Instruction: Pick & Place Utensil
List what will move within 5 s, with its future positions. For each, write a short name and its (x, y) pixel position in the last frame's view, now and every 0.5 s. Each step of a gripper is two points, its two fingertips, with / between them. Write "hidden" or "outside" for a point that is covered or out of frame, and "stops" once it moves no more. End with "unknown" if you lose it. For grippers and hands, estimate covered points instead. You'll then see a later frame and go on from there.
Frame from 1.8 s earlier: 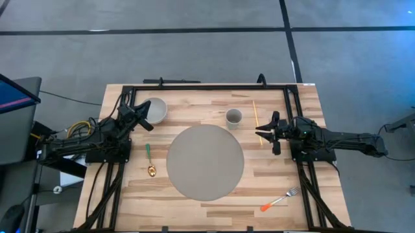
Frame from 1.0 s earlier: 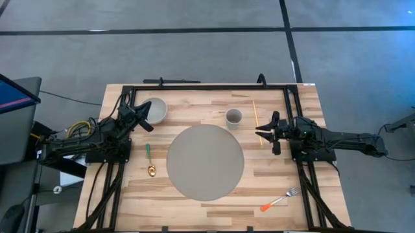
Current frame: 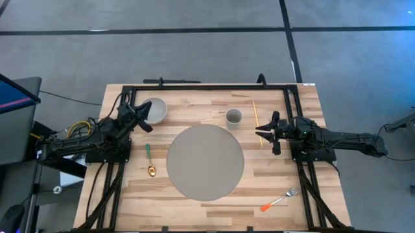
white bowl: (154, 111) (154, 111) (154, 111) (153, 110) (159, 115) (175, 131) (191, 146) (201, 157) (202, 161) (204, 166) (203, 169)
robot's left gripper: (152, 103)/(152, 103) (156, 105)/(157, 107) (162, 112)/(165, 118) (162, 118)/(165, 123) (157, 114)/(161, 118) (163, 120)/(163, 120) (188, 148)/(188, 148) (200, 173)/(200, 173) (193, 180)/(193, 180) (196, 178)/(196, 180) (200, 177)/(198, 182)

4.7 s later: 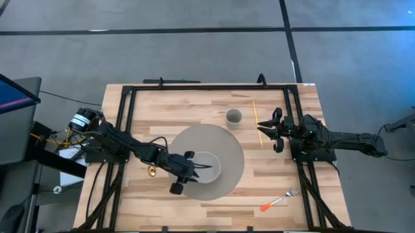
gold spoon with green handle: (150, 161) (150, 161) (150, 161) (150, 161) (150, 161) (150, 161) (149, 160) (150, 156) (169, 150) (186, 154) (197, 161)
robot's left gripper: (198, 177)/(197, 181) (199, 178)/(197, 184) (192, 159)/(190, 165) (162, 145)/(165, 149) (149, 147)/(153, 148) (145, 147)/(150, 148) (145, 147)/(149, 148) (154, 145)/(156, 145) (175, 137)/(176, 139) (190, 144)/(191, 146) (202, 156)/(202, 158)
robot's right gripper: (258, 128)/(258, 124) (258, 129)/(258, 125) (255, 139)/(254, 134) (241, 146)/(240, 141) (239, 142)/(238, 138) (239, 142)/(238, 137) (239, 141)/(238, 137) (238, 137)/(238, 132) (238, 136)/(238, 132) (238, 136)/(238, 132) (237, 143)/(236, 138)

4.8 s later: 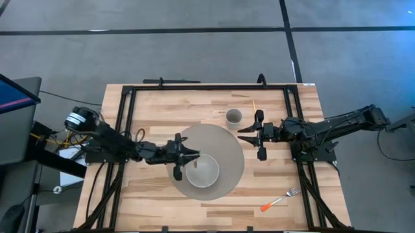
gold spoon with green handle: (196, 160) (198, 163) (200, 167) (203, 168) (202, 168) (200, 168) (201, 168) stops
robot's left gripper: (199, 153)/(199, 155) (202, 160)/(202, 162) (203, 163)/(203, 166) (207, 165)/(207, 167) (204, 164)/(204, 166) (204, 165)/(204, 168) (205, 164)/(204, 169) (198, 161)/(197, 167) (190, 165)/(188, 171) (190, 164)/(189, 168) (191, 159)/(190, 163)
robot's right gripper: (238, 137)/(238, 132) (223, 154)/(223, 150) (216, 165)/(215, 161) (215, 166)/(214, 162) (214, 168)/(213, 165) (214, 168)/(213, 164) (214, 168)/(213, 164) (214, 168)/(213, 164) (214, 168)/(213, 164) (212, 167)/(211, 164) (215, 169)/(215, 165)

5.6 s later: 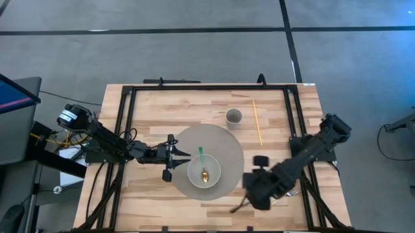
fork with orange handle: (280, 199) (281, 200) (281, 201) (279, 200) (263, 194) (229, 180) (215, 175) (204, 171) stops
robot's right gripper: (253, 185)/(253, 180) (273, 205)/(273, 201) (284, 202)/(284, 198) (283, 200)/(283, 198) (268, 201)/(268, 200) (224, 179)/(224, 178) (199, 169)/(199, 168) (201, 172)/(201, 172) stops

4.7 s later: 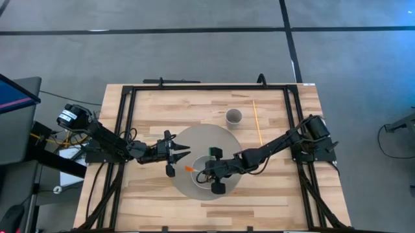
robot's right gripper: (203, 174)/(203, 173) (202, 174)/(202, 174) (201, 174)/(201, 173) (201, 174)/(201, 172) (203, 178)/(203, 175) (205, 180)/(205, 178) (204, 180)/(204, 178) (205, 180)/(205, 178) (233, 149)/(234, 146) (241, 132)/(242, 130) (228, 123)/(228, 121)

